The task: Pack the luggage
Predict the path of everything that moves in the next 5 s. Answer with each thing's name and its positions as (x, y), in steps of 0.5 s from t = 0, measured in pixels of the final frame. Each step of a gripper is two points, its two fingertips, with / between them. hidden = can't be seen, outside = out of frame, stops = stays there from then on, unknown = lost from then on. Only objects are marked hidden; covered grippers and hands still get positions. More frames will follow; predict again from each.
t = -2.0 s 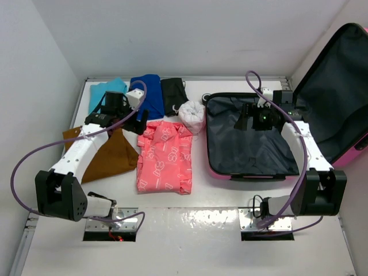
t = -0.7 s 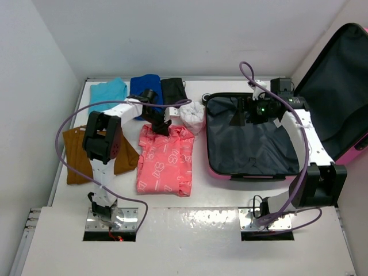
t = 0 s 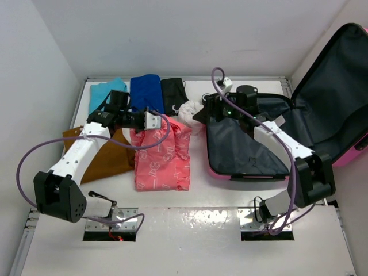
pink patterned garment: (162, 154) (163, 153) (166, 149) (170, 142) (192, 124) (213, 135) (234, 145) (249, 149) stops
robot's left gripper: (160, 123)/(160, 126) (163, 122)/(163, 124) (165, 120)/(165, 123) (165, 112)/(166, 115) (141, 71)/(158, 87) (135, 72)/(153, 84) (135, 79)/(152, 91) (136, 88)/(151, 100) (129, 94)/(147, 105) (116, 111)/(135, 115) (106, 137)/(126, 137)
robot's right gripper: (193, 117)/(204, 111) (172, 135)/(177, 123) (168, 129)/(175, 116) (167, 122)/(167, 122) (205, 107)/(206, 106) (246, 134)/(247, 134) (264, 152)/(265, 152) (278, 152)/(279, 152) (277, 136)/(291, 139) (256, 131)/(257, 131) (248, 149)/(260, 150)

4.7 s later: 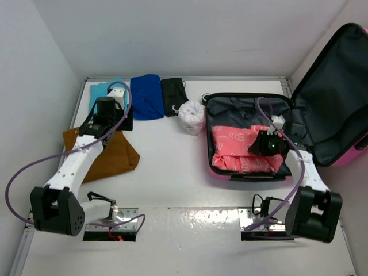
brown folded trousers: (99, 154) (99, 154) (100, 155) (111, 150) (125, 144) (132, 140) (134, 139) (135, 139) (154, 119) (200, 107) (235, 120)
robot's left gripper: (111, 120)/(130, 122) (106, 144)/(126, 142) (113, 146)/(128, 143) (130, 139)/(130, 139) (148, 128)/(148, 128) (148, 125)/(148, 124) (150, 122)/(150, 122) (150, 121)/(151, 120) (115, 91)/(126, 82) (114, 96)/(125, 87) (116, 98)/(128, 89)
robot's right gripper: (248, 149)/(254, 150) (246, 137)/(260, 138) (233, 128)/(247, 123) (200, 136)/(213, 126) (169, 126)/(180, 122) (151, 140)/(160, 135) (147, 141)/(157, 137) (148, 135)/(149, 134) (160, 122)/(161, 121) (206, 89)/(206, 89) (252, 132)/(253, 133)

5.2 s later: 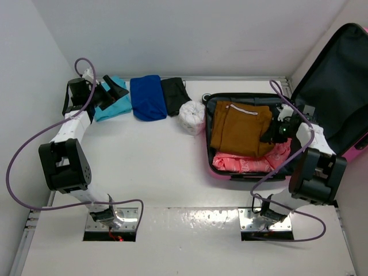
brown folded trousers: (241, 129) (247, 128) (249, 128) stops
white drawstring bag: (192, 117) (192, 117) (192, 117) (192, 117) (192, 119) (191, 123) (188, 118) (187, 118) (187, 115) (226, 109) (269, 110)
robot's left gripper: (116, 100)/(128, 91) (113, 100)/(126, 94) (126, 100)/(141, 100) (163, 105)/(175, 112) (180, 106)/(192, 110) (186, 113)/(187, 113) (182, 108)/(184, 109) (183, 111)/(185, 112) (180, 101)/(193, 107) (166, 75)/(184, 76) (162, 87)/(180, 88)
robot's right gripper: (261, 140)/(262, 140) (270, 136)/(271, 136) (277, 127)/(292, 127) (259, 123)/(262, 123) (242, 128)/(255, 127) (217, 110)/(231, 107) (195, 109)/(210, 107) (190, 115)/(201, 113) (196, 113)/(197, 113) (242, 95)/(243, 95) (288, 112)/(290, 112)

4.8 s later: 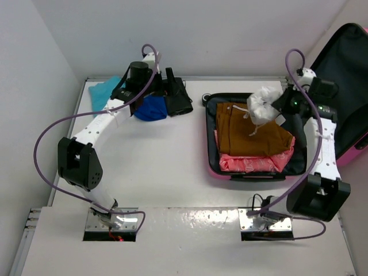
white drawstring bag: (264, 105) (278, 117) stops
dark blue cloth: (148, 98) (148, 98) (148, 98) (148, 98) (148, 98) (148, 98) (148, 99) (147, 104) (147, 116) (156, 120) (200, 119)
robot's left gripper: (162, 87)/(180, 87) (161, 88)/(178, 88) (153, 93)/(171, 92) (146, 98)/(164, 96) (152, 98)/(169, 96) (148, 95)/(165, 93) (142, 100)/(158, 99) (147, 107)/(157, 107) (143, 124)/(154, 123) (154, 126)/(155, 126) (216, 98)/(217, 99)
robot's right gripper: (273, 104)/(275, 104) (291, 118)/(293, 119) (285, 110)/(287, 110) (282, 107)/(292, 105) (286, 90)/(303, 88) (272, 98)/(289, 97) (265, 100)/(281, 98) (266, 98)/(282, 97) (265, 99)/(280, 97) (263, 100)/(277, 98) (263, 110)/(278, 109)

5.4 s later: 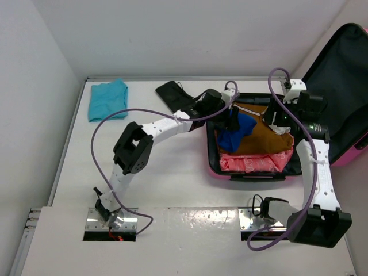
dark blue cloth: (236, 131) (231, 127) (229, 123) (229, 122) stops
turquoise cloth: (108, 101) (108, 101) (109, 100) (133, 96) (164, 91) (245, 129) (252, 158) (244, 154) (242, 151) stops
robot's left gripper: (231, 121)/(240, 127) (153, 70)/(172, 71) (106, 114)/(123, 110) (113, 110)/(120, 108) (146, 101)/(147, 101) (239, 122)/(240, 123) (229, 149)/(230, 153) (224, 118)/(227, 123) (206, 95)/(218, 108) (175, 94)/(192, 93) (170, 99)/(184, 98)
robot's right gripper: (264, 115)/(278, 115) (236, 125)/(245, 125) (226, 114)/(237, 114) (243, 100)/(257, 98) (262, 105)/(276, 106) (288, 113)/(303, 118) (273, 126)/(283, 130) (263, 128)/(270, 130) (246, 138)/(252, 137) (242, 149)/(248, 148) (244, 146)/(251, 144)

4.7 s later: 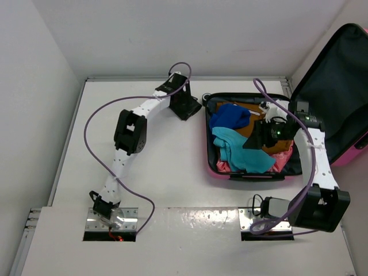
black drawstring pouch: (179, 101) (178, 100) (182, 103) (192, 99) (243, 102) (251, 142) (249, 138) (240, 127) stops
robot's left gripper: (171, 104)/(187, 102) (169, 98)/(179, 98) (178, 106)/(178, 106) (181, 82)/(181, 82) (234, 88)/(234, 88) (248, 139)/(248, 139) (241, 122)/(244, 130) (237, 93)/(247, 108) (229, 73)/(242, 89) (222, 77)/(235, 89) (220, 75)/(233, 86)
robot's right gripper: (243, 147)/(250, 145) (244, 146)/(252, 144) (245, 144)/(253, 143) (257, 128)/(266, 129) (286, 117)/(295, 122) (286, 120)/(295, 124) (276, 126)/(284, 128) (286, 115)/(302, 116) (316, 101)/(341, 104) (367, 87)/outside outside

